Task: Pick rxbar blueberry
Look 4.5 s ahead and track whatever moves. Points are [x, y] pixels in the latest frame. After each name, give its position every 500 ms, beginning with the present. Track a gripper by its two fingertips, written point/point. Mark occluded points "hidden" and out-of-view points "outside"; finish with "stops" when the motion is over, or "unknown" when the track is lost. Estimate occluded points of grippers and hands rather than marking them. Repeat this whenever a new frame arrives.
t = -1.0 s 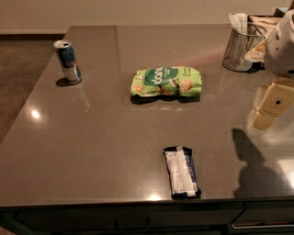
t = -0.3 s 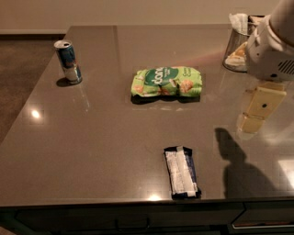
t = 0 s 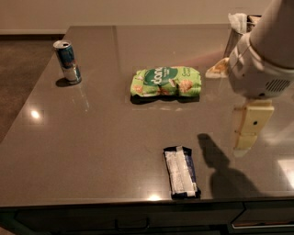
blue and white rxbar snack bar: [182, 173] [182, 173] [182, 173] [182, 173] [182, 173] [181, 172] [180, 171] [175, 167] [174, 164] [168, 153]
robot gripper: [206, 75]/[237, 155] [173, 105]/[225, 181] [147, 134]/[214, 197] [142, 138]/[213, 192] [142, 143]/[215, 189] [146, 148]/[210, 187] [157, 159]/[194, 181] [164, 159]/[182, 171] [167, 155]/[172, 157] [162, 142]/[166, 144]

